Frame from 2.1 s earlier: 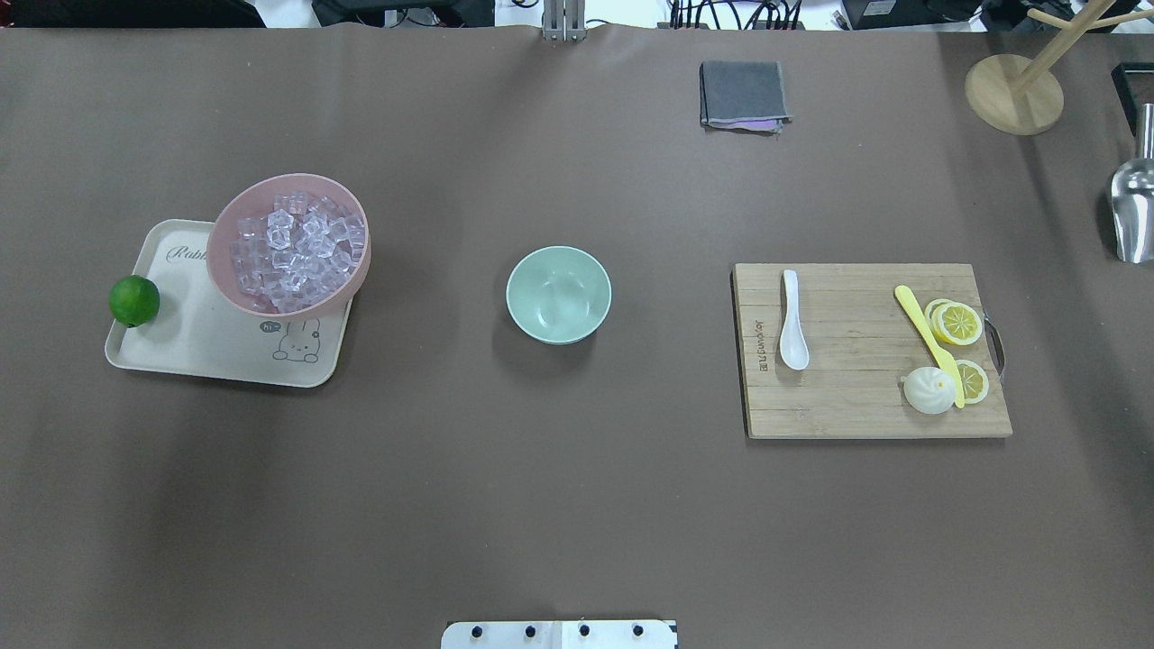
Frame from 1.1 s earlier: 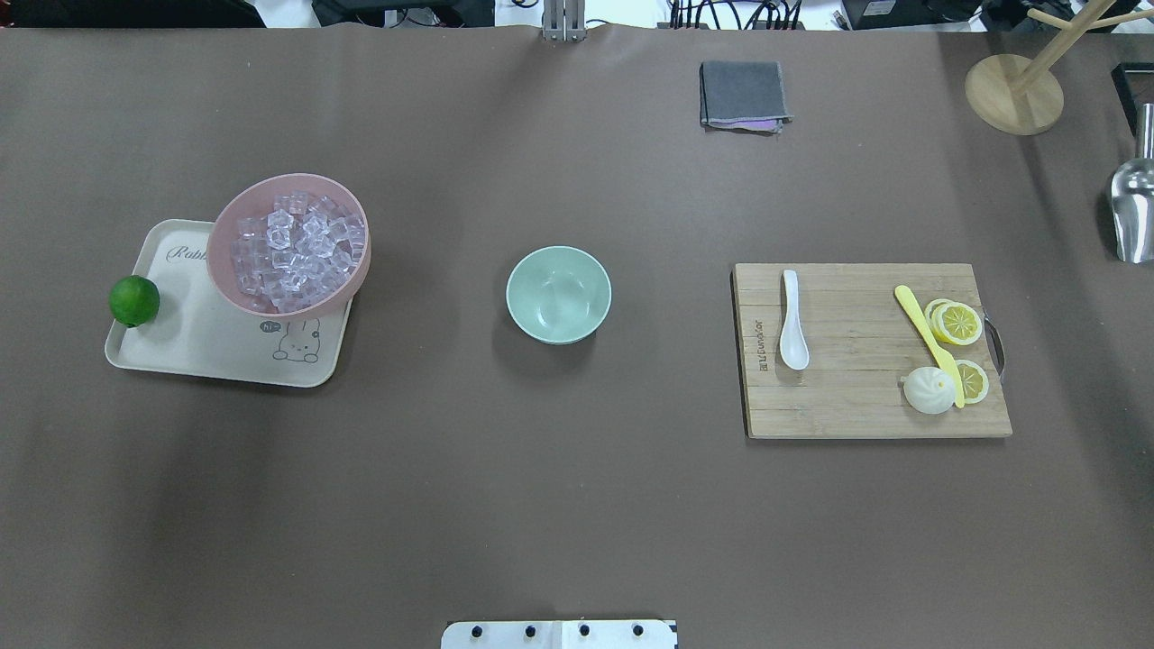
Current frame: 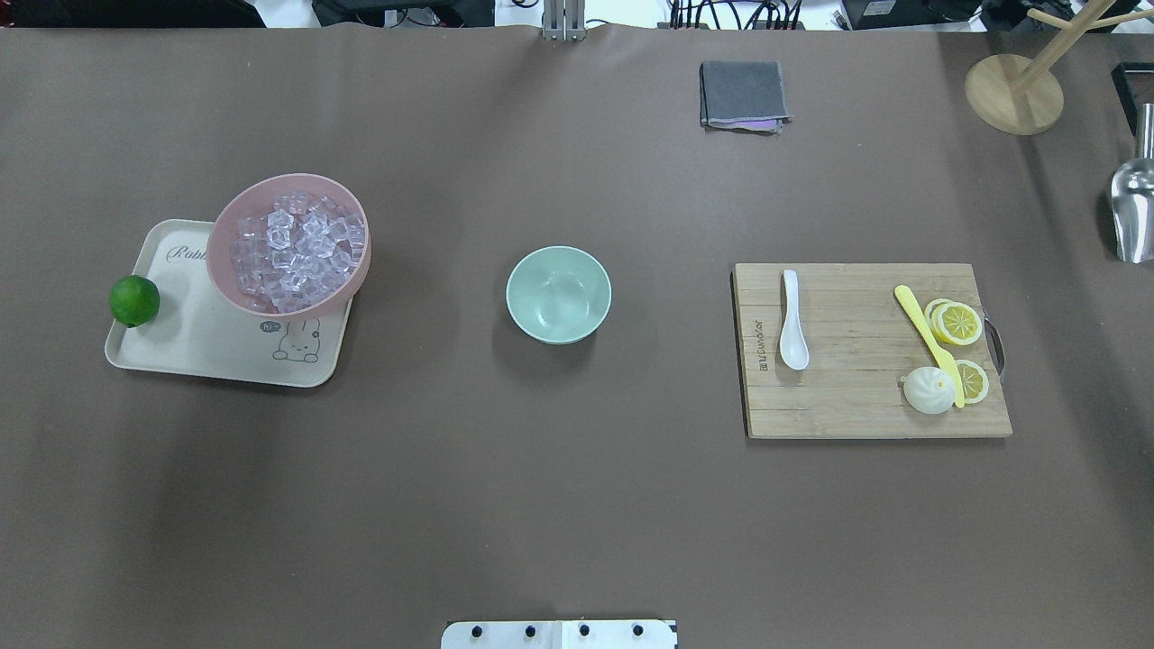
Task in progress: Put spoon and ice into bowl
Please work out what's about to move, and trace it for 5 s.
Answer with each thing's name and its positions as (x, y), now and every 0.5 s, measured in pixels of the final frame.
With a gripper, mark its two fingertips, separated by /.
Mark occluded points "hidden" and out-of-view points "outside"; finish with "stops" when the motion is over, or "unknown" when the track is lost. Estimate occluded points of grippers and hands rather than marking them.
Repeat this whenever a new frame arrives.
robot's left gripper: outside outside outside outside outside outside outside outside (11, 148)/(71, 155) (118, 166)/(180, 171) (232, 202)/(292, 210)
robot's right gripper: outside outside outside outside outside outside outside outside (1112, 189)/outside (985, 204)/(1048, 210) (891, 222)/(954, 228)

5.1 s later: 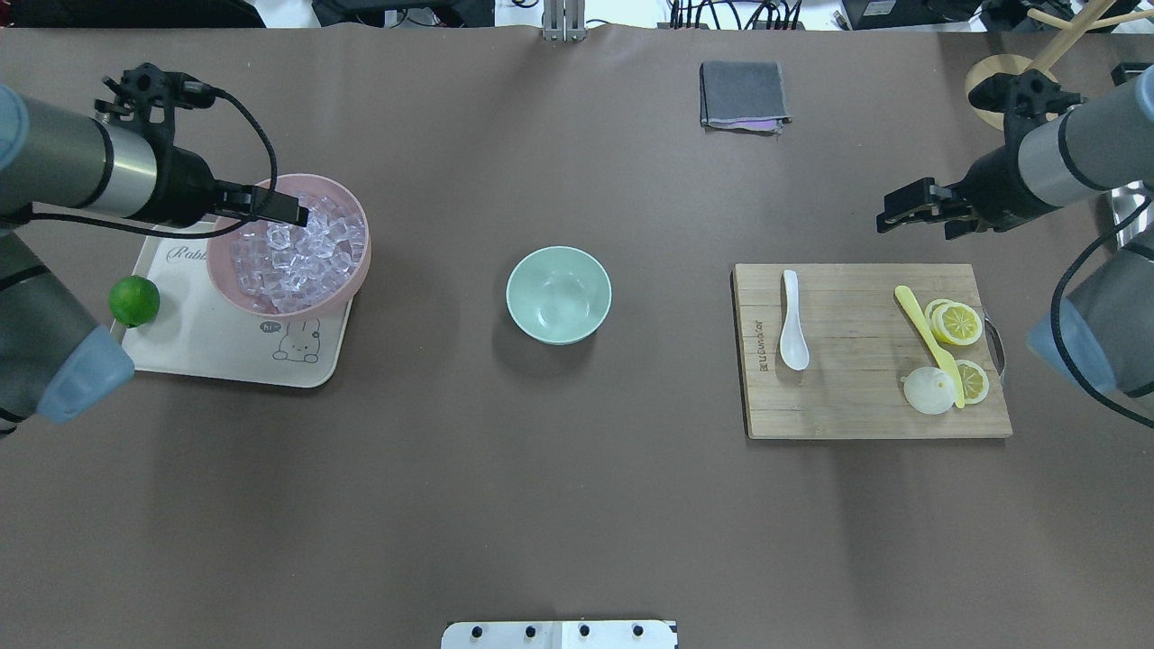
robot's left gripper: (245, 210)/(305, 218) (290, 237)/(332, 243) (288, 243)/(328, 249) (291, 246)/(331, 253) (289, 247)/(329, 254) (296, 241)/(334, 247) (299, 241)/(333, 246) (300, 242)/(334, 247) (302, 242)/(336, 247) (309, 244)/(331, 247) (312, 244)/(331, 246)
robot's right gripper: (881, 225)/(945, 231) (857, 232)/(921, 237) (853, 230)/(916, 237) stops

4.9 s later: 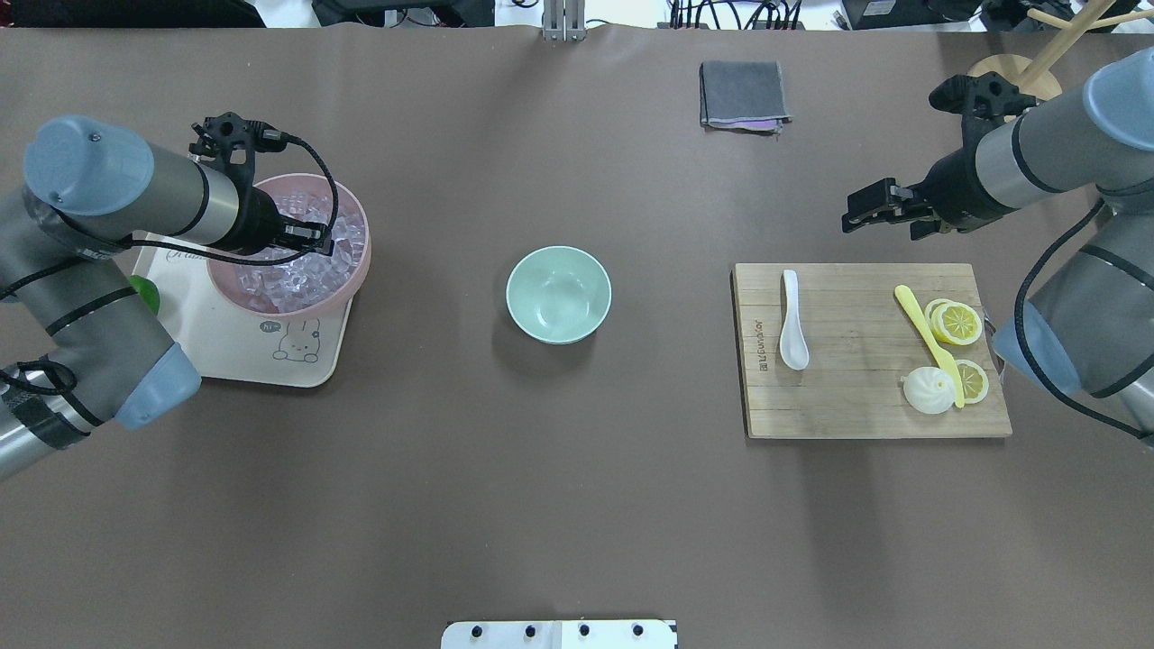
white ceramic spoon: (793, 326) (793, 326) (793, 326) (793, 326) (789, 325) (784, 323) (783, 323) (787, 324) (782, 305) (775, 283) (767, 261)
clear ice cube: (328, 243) (328, 243) (308, 216) (326, 167) (357, 167) (388, 167) (395, 169) (395, 169) (431, 191) (472, 216) (513, 241)
robot's left gripper: (312, 244)/(331, 246) (316, 244)/(331, 246) (291, 216)/(307, 218) (307, 169)/(323, 169) (355, 152)/(371, 150) (376, 165)/(392, 163) (376, 168)/(392, 166) (376, 168)/(391, 167) (376, 168)/(392, 166) (389, 173)/(405, 172) (486, 236)/(502, 235)
robot's right gripper: (847, 225)/(910, 232) (847, 225)/(910, 232) (845, 224)/(909, 231) (819, 251)/(882, 255) (786, 301)/(848, 299) (768, 312)/(825, 308) (760, 304)/(817, 301) (768, 303)/(809, 301) (782, 303)/(793, 303) (791, 274)/(802, 274) (763, 236)/(775, 237)

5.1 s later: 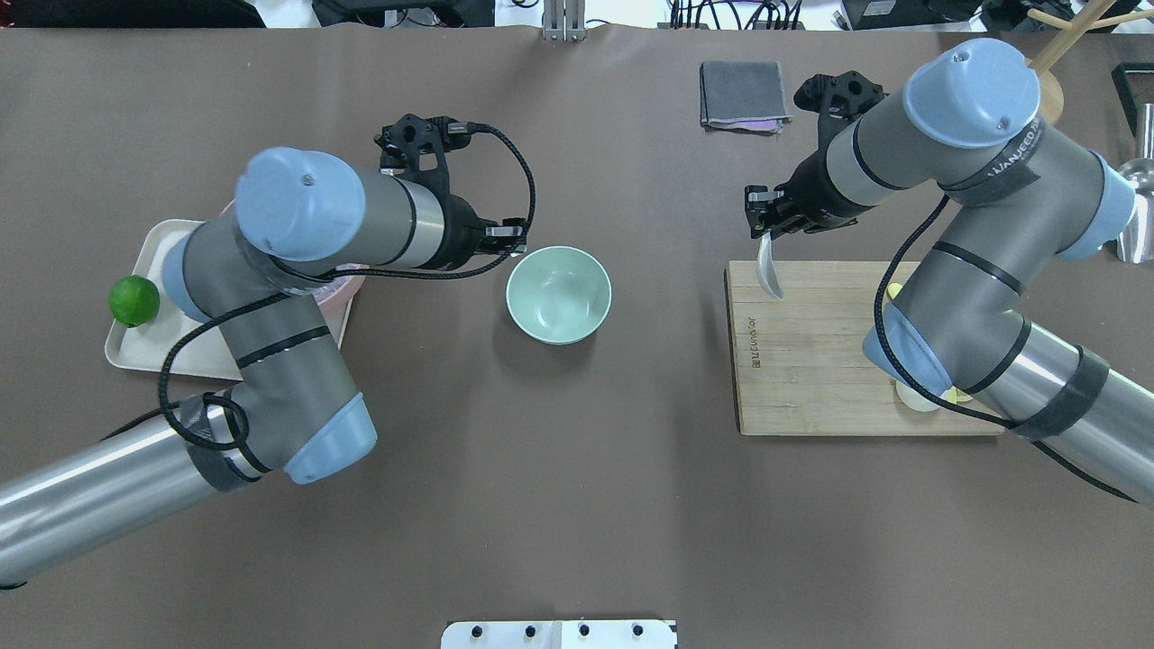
white ceramic spoon: (766, 258) (719, 238) (665, 238) (615, 241) (567, 245) (547, 255) (548, 281) stops
clear ice cube: (519, 245) (572, 270) (579, 293) (566, 301) (551, 306) (545, 310) hidden hidden hidden hidden hidden
robot's left gripper: (500, 242)/(516, 241) (546, 272)/(563, 271) (539, 295)/(573, 294) (453, 267)/(517, 270) (335, 186)/(398, 189) (295, 154)/(358, 156) (274, 140)/(338, 141) (194, 113)/(259, 122) outside/(50, 111) outside outside
robot's right gripper: (757, 232)/(768, 233) (710, 209)/(722, 211) (659, 204)/(671, 206) (602, 202)/(614, 204) (558, 208)/(570, 210) (546, 227)/(557, 229) (526, 235)/(574, 242) (634, 234)/(711, 229) (851, 218)/(932, 204) (1025, 145)/(1117, 141) outside

